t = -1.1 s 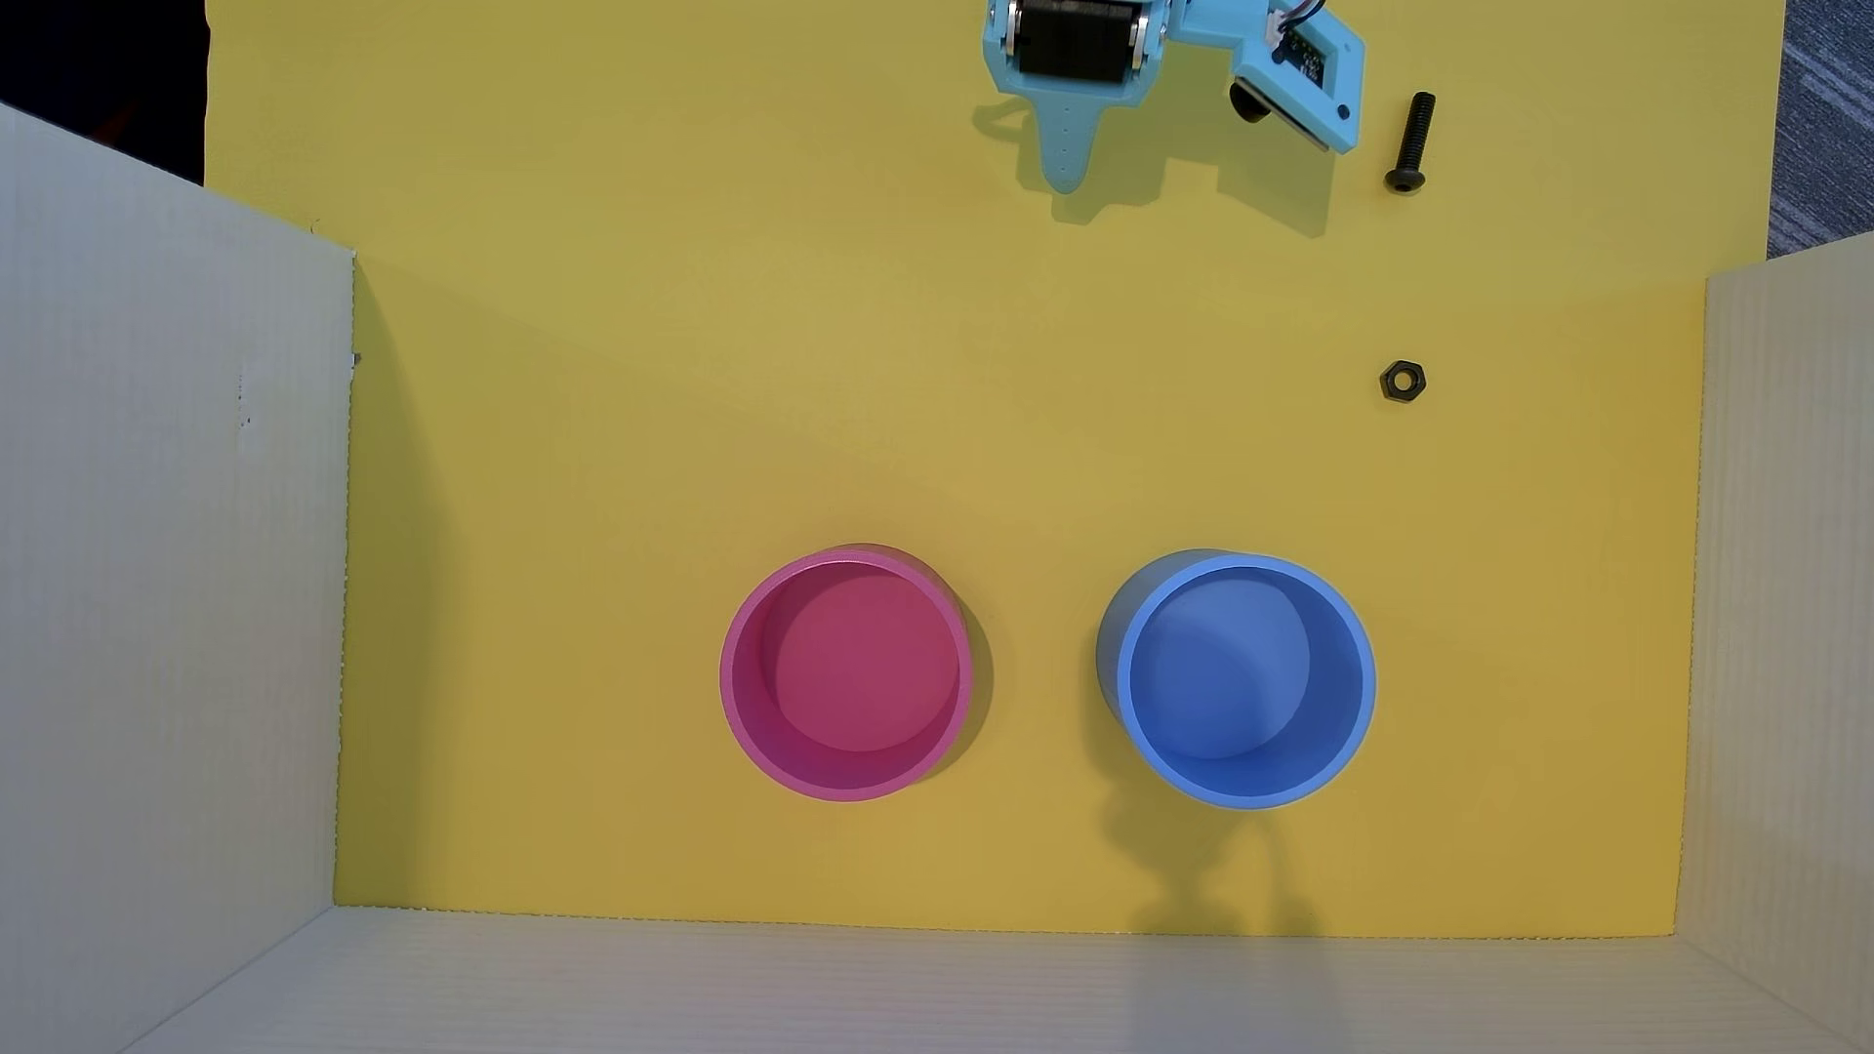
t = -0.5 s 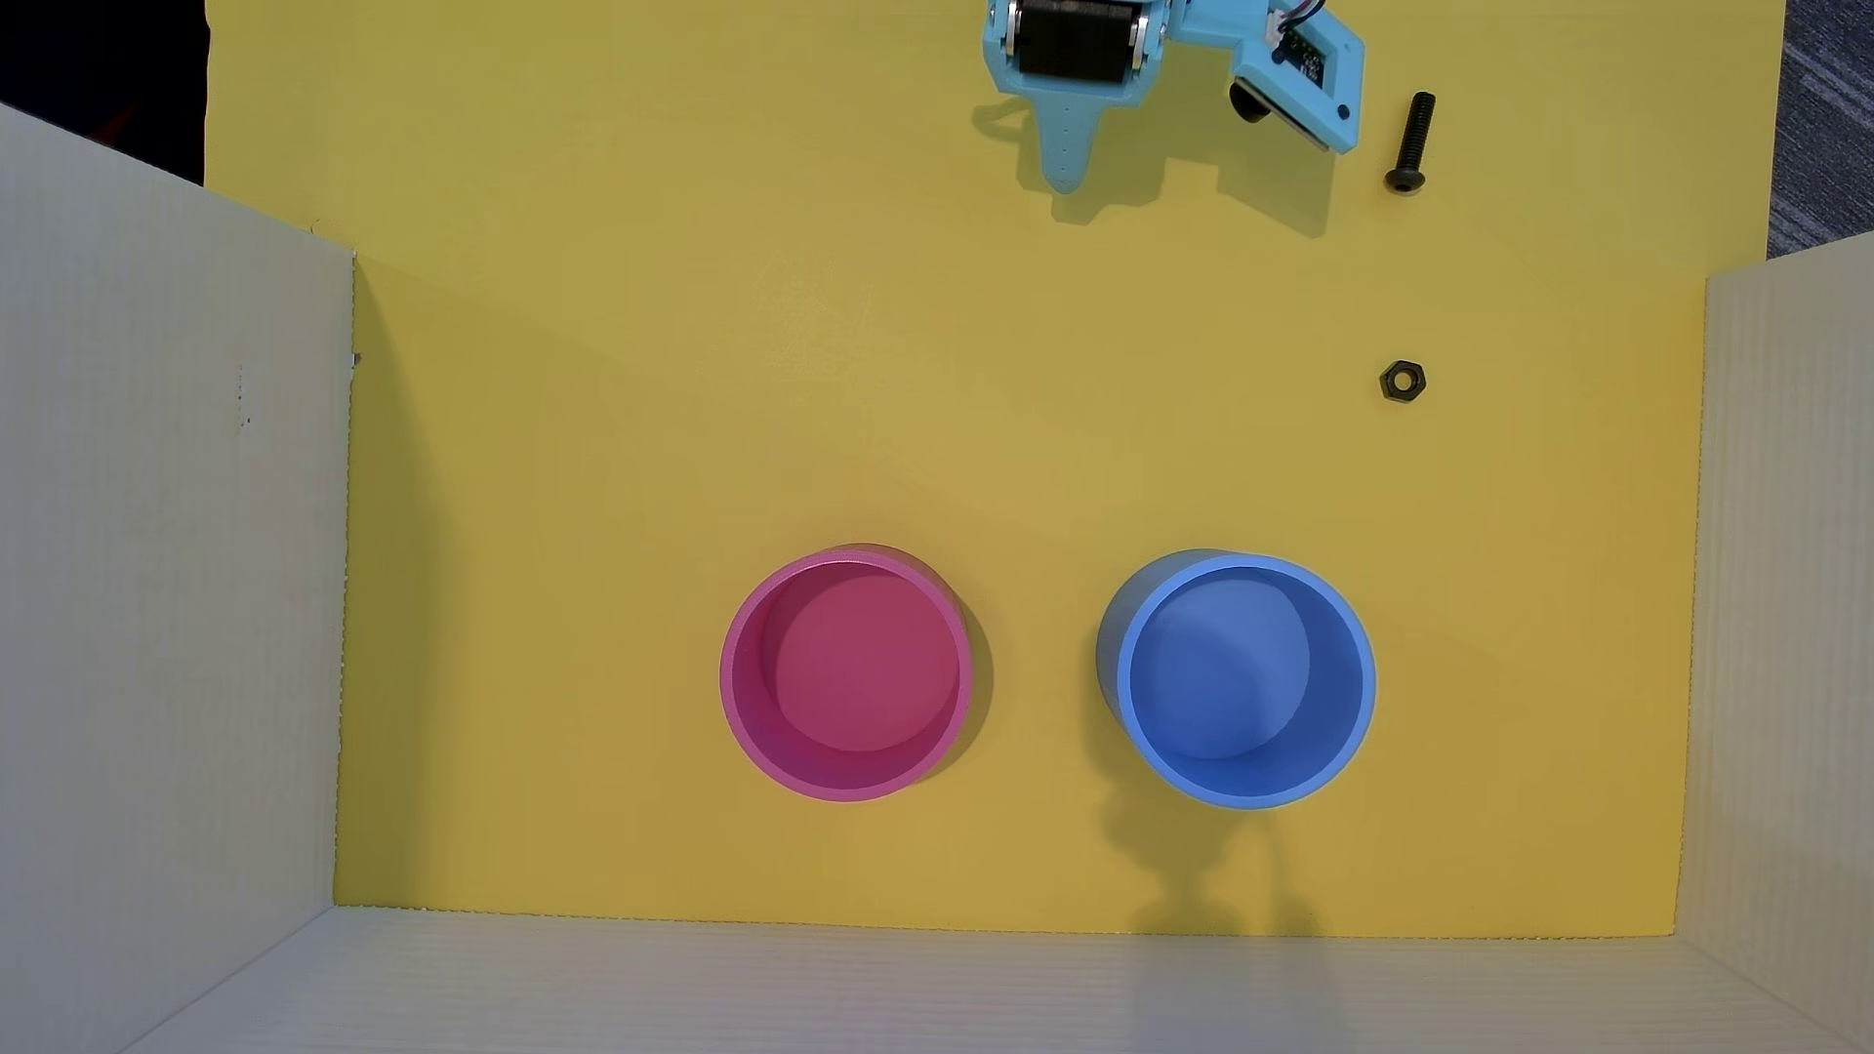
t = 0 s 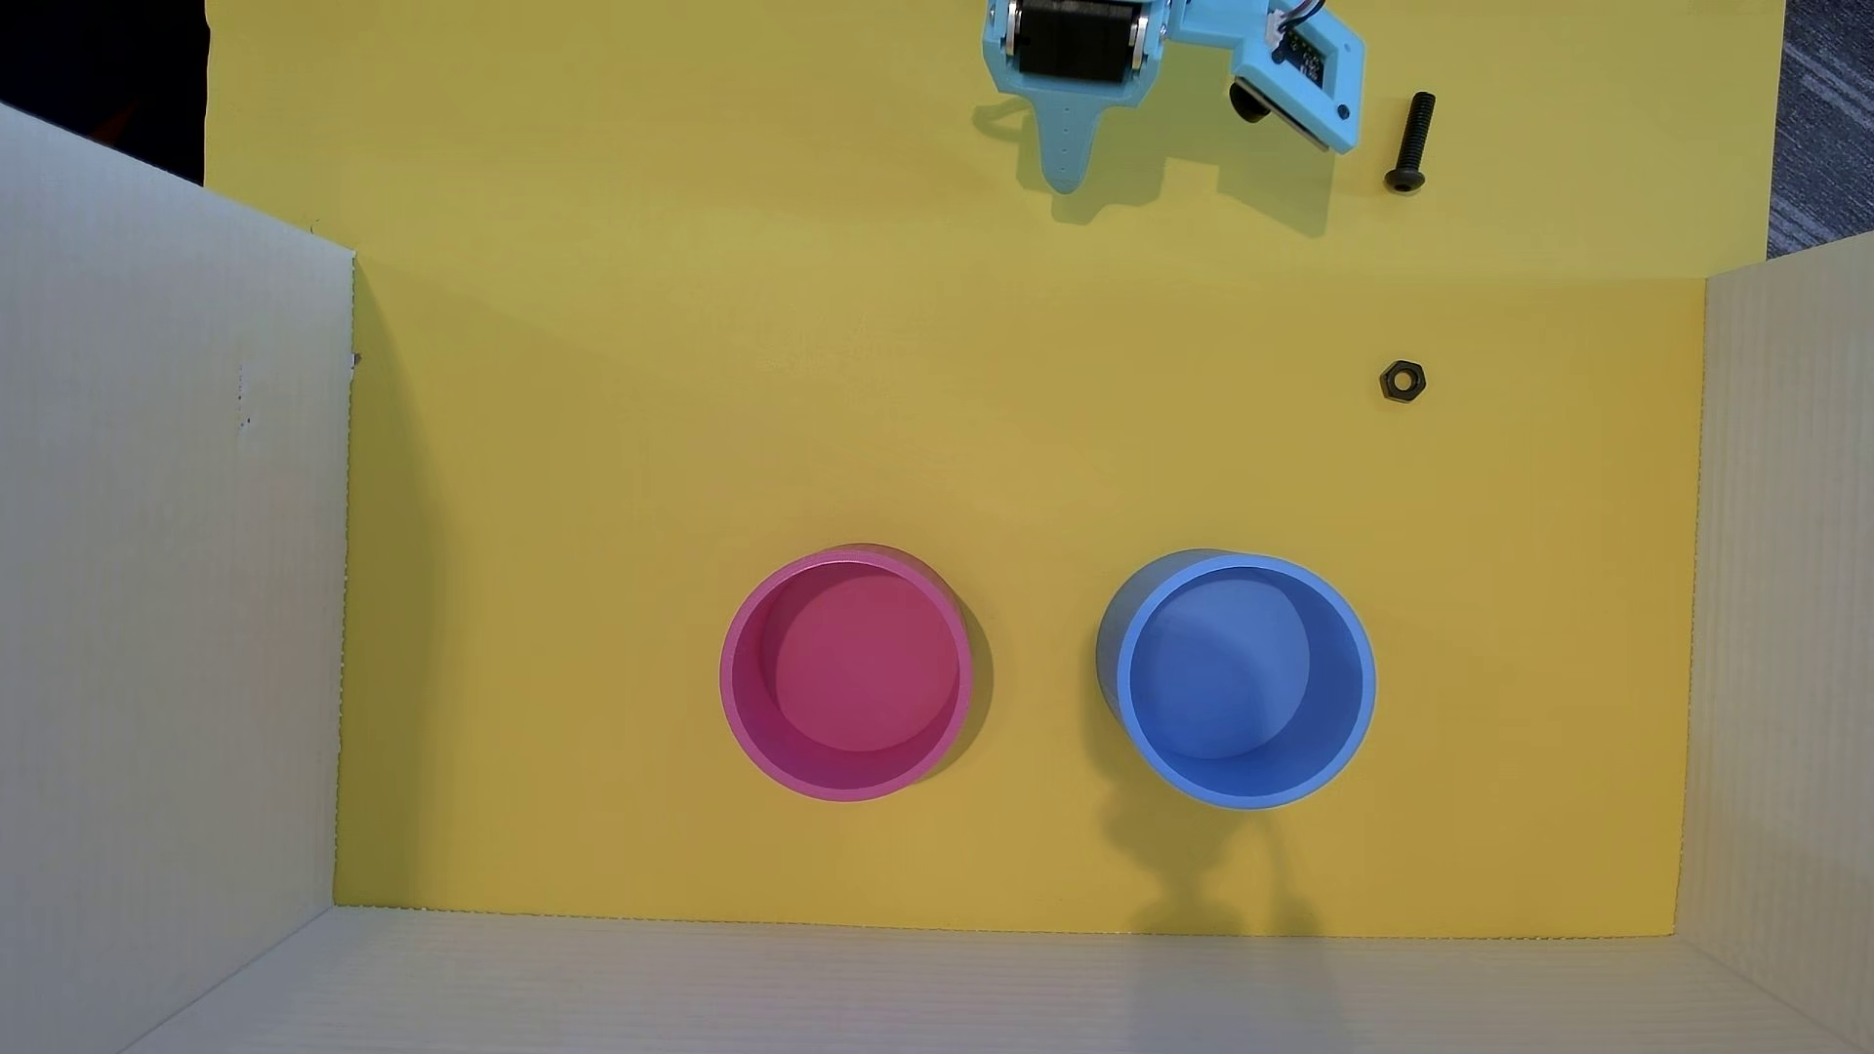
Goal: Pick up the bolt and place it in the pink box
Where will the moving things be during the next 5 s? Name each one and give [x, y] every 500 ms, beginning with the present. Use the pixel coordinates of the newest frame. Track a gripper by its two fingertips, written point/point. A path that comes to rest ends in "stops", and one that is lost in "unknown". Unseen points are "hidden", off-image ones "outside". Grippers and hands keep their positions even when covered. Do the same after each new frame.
gripper: [1060, 176]/[1060, 177] [1060, 176]/[1060, 177] [1060, 176]/[1060, 177] [1060, 176]/[1060, 177] [1064, 183]/[1064, 184] [1210, 139]/[1210, 140] [1270, 141]/[1271, 142] [1302, 182]/[1303, 184] [1335, 96]/[1337, 97] [1364, 97]/[1366, 97] [1397, 115]/[1422, 125]

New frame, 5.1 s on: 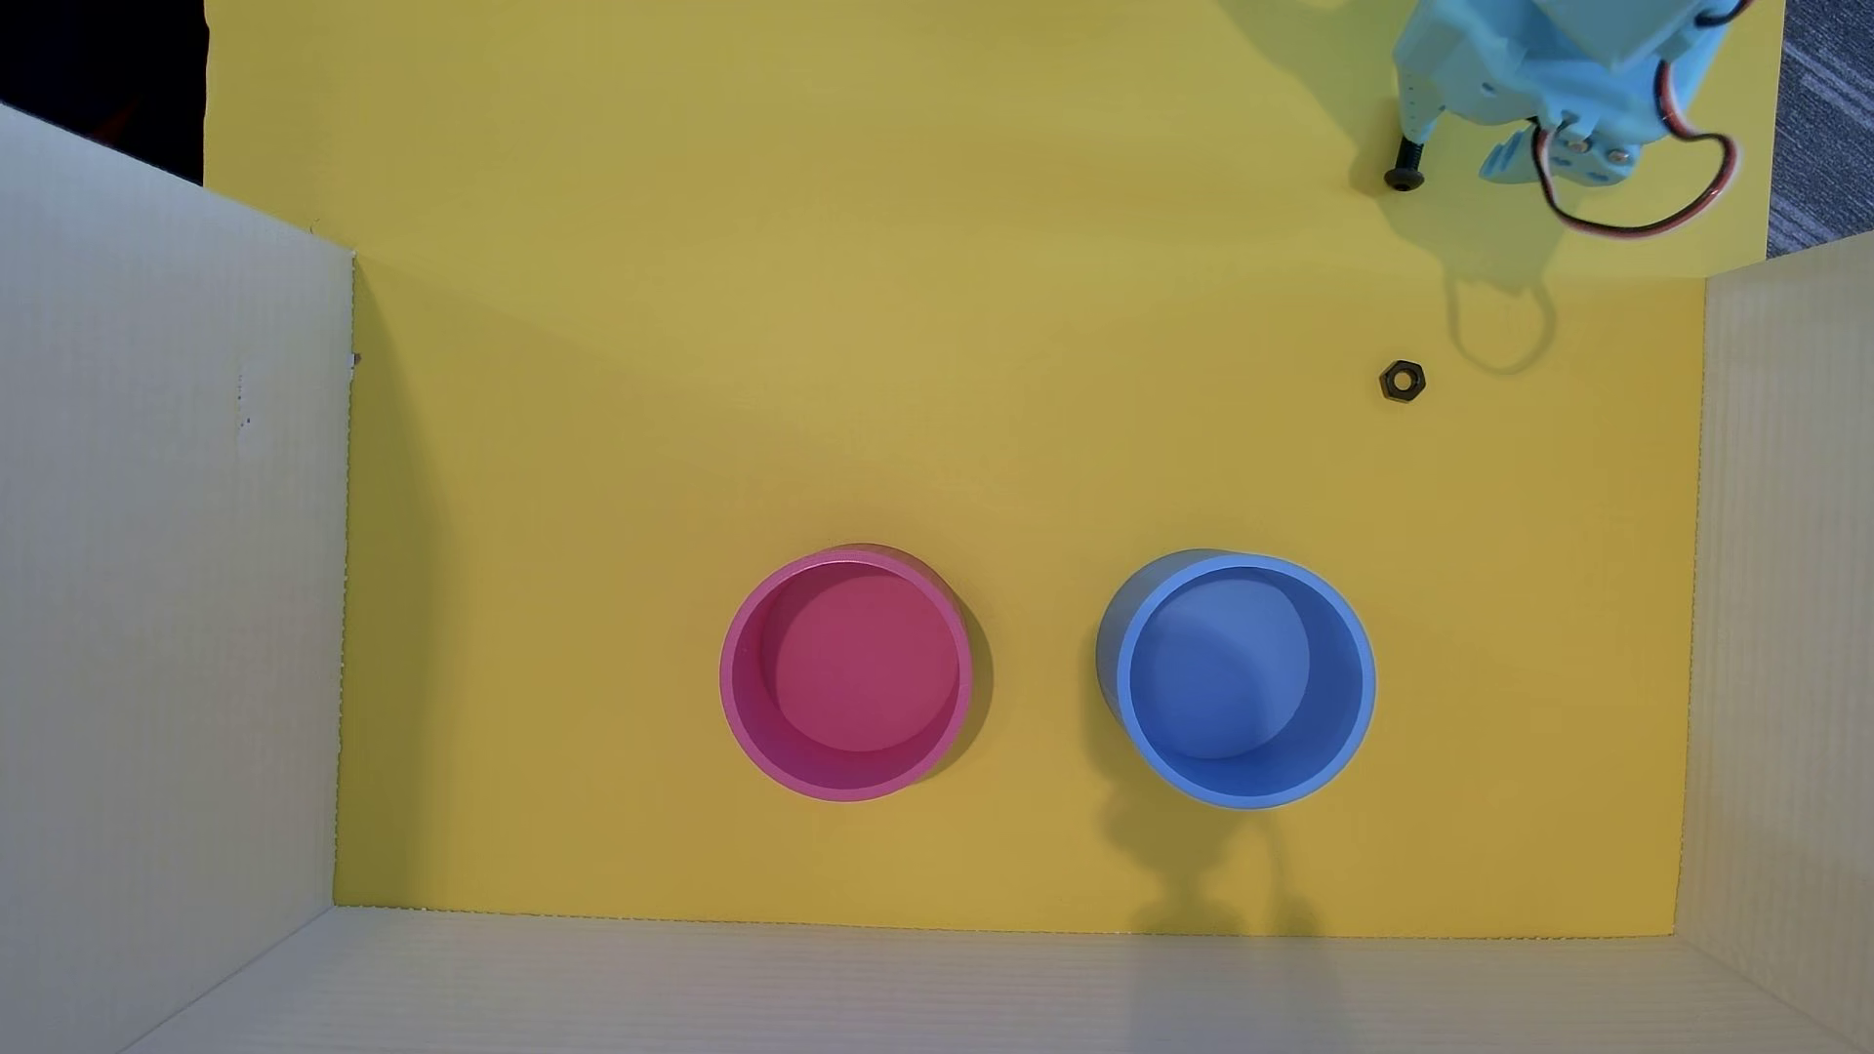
black bolt: [1411, 140] [1411, 140] [1370, 126] [1356, 114] [1266, 256] [1027, 471] [902, 545] hidden hidden hidden [849, 597]
gripper: [1399, 115]/[1438, 130] [1347, 106]/[1389, 124] [1339, 108]/[1380, 125] [1321, 94]/[1328, 98] [1350, 246]/[1357, 252] [985, 475]/[986, 483] [894, 579]/[894, 587] [885, 634]/[884, 642] [886, 635]/[881, 663] [921, 527]/[921, 532] [1055, 268]/[1055, 269]

